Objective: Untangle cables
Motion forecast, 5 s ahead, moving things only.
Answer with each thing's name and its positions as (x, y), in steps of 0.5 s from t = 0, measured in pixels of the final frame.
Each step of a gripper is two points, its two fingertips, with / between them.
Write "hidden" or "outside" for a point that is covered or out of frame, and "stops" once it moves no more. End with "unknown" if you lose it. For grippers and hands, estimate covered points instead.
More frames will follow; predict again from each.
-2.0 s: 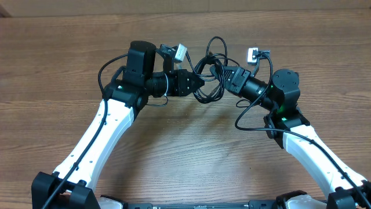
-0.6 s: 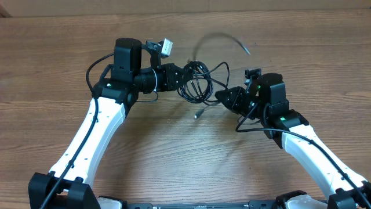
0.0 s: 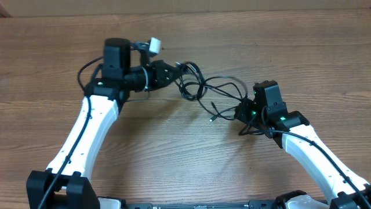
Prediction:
tangled black cables: (203, 89) (198, 86) (196, 85) (193, 85) (189, 84) (183, 83) (184, 86) (185, 88) (188, 91) (190, 94) (192, 95)
robot's left gripper: (180, 72)/(180, 72) (173, 69)/(173, 69) (171, 67)/(171, 67) (166, 66)/(166, 66) (156, 63)/(156, 63) (157, 70)/(157, 70) (163, 72)/(163, 72) (164, 70)/(164, 70) (175, 73)/(175, 73) (175, 78)/(175, 78) (181, 81)/(181, 81)
robot's right gripper: (239, 110)/(239, 111) (251, 112)/(253, 113) (252, 113)/(266, 120) (254, 118)/(273, 127) (254, 116)/(278, 128) (219, 115)/(241, 115) (203, 116)/(213, 108) (201, 102)/(211, 106) (191, 97)/(201, 111) (192, 95)/(198, 107) (194, 97)/(197, 106)

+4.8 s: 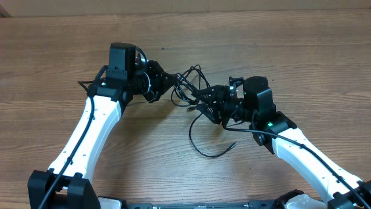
tangled black cables: (191, 95) (194, 96) (194, 95) (191, 99) (185, 107) (175, 105) (175, 106) (181, 108) (184, 108) stops
robot's left gripper: (177, 79)/(177, 79) (181, 81)/(181, 81) (180, 88)/(180, 88) (173, 86)/(173, 86) (168, 86)/(168, 86) (152, 84)/(152, 84) (155, 88)/(155, 88) (166, 93)/(166, 93) (173, 96)/(173, 96) (174, 97)/(174, 97) (175, 101)/(175, 100)
robot's right gripper: (194, 96)/(197, 106) (194, 101)/(196, 107) (196, 103)/(196, 103) (191, 109)/(191, 109) (191, 130)/(191, 130) (205, 154)/(207, 154) (184, 127)/(198, 128) (179, 114)/(192, 122) (182, 112)/(193, 119) (188, 117)/(194, 121) (186, 114)/(193, 119)

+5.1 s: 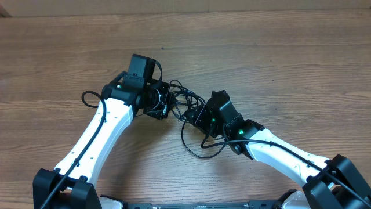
tangled black cables: (187, 109) (187, 110) (180, 123) (177, 139) (178, 138) stops
robot's left gripper: (176, 102)/(176, 102) (176, 102)/(176, 102) (159, 98)/(159, 96) (144, 105)/(153, 91) (156, 107)/(177, 105) (152, 115)/(178, 119) (145, 109)/(165, 127) (157, 111)/(166, 136) (163, 116)/(167, 138) (164, 125)/(166, 148) (168, 132)/(168, 138)
robot's right gripper: (187, 115)/(192, 118) (193, 122)/(193, 122) (181, 138)/(181, 138) (181, 153)/(181, 153) (183, 150)/(183, 150) (185, 148)/(185, 148) stops

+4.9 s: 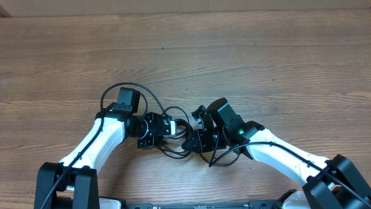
tangled black cables: (179, 136) (177, 135) (183, 122) (186, 114) (187, 112) (187, 112) (180, 114) (169, 113) (168, 114) (165, 107) (158, 103)
robot's left gripper: (167, 128)/(167, 143) (169, 132)/(169, 132) (174, 115)/(174, 115) (176, 110)/(176, 110) (178, 110)/(178, 111) (182, 110)/(182, 110) (165, 108)/(165, 108) (156, 106)/(156, 106) (148, 104)/(148, 104) (142, 104)/(142, 104) (133, 106)/(133, 106)
robot's right gripper: (184, 147)/(185, 147) (185, 147)/(185, 147) (180, 144)/(188, 143) (173, 127)/(188, 130) (180, 116)/(190, 122) (188, 121)/(188, 121) (166, 124)/(166, 124) (165, 124)/(165, 124) (180, 119)/(180, 119) (200, 97)/(200, 97) (238, 70)/(238, 71)

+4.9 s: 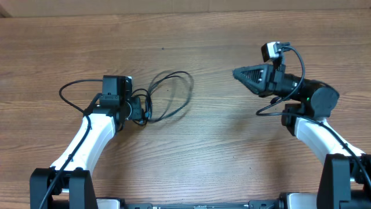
tangled black cables: (157, 103) (166, 103) (175, 104) (177, 100) (177, 101) (178, 102) (179, 103) (179, 104) (176, 108) (185, 113) (198, 118)
robot's left gripper: (133, 106)/(133, 106) (148, 104)/(148, 104) (166, 103)/(166, 103) (172, 95)/(172, 95) (172, 94)/(172, 94) (180, 97)/(180, 97) (180, 97)/(180, 97) (166, 104)/(166, 104) (148, 114)/(148, 114) (136, 117)/(136, 117) (136, 117)/(136, 117)
robot's right gripper: (235, 72)/(235, 72) (230, 78)/(228, 87) (196, 102)/(204, 118) (186, 108)/(197, 127) (190, 103)/(197, 127) (193, 116)/(194, 120) (195, 119)/(195, 119) (187, 113)/(187, 113) (201, 109)/(201, 109) (239, 121)/(239, 121) (263, 130)/(264, 134)

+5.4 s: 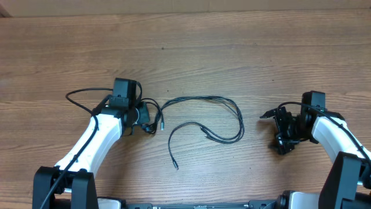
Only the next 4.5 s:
tangled black cables: (193, 119) (198, 117) (200, 115) (202, 113) (203, 111) (202, 109) (202, 109) stops
robot's left gripper: (142, 114)/(142, 114) (168, 105)/(168, 105) (179, 92)/(179, 92) (175, 87)/(175, 87) (171, 89)/(171, 89) (167, 89)/(167, 89) (167, 90)/(167, 89) (168, 90)/(168, 90) (178, 104)/(178, 103) (179, 99)/(179, 99)
robot's right gripper: (261, 118)/(270, 144) (246, 106)/(256, 126) (221, 100)/(231, 114) (202, 103)/(212, 109) (185, 112)/(199, 111) (172, 117)/(187, 110) (180, 109)/(184, 108) (183, 109)/(184, 108) (189, 102)/(191, 102) (184, 106)/(185, 106)

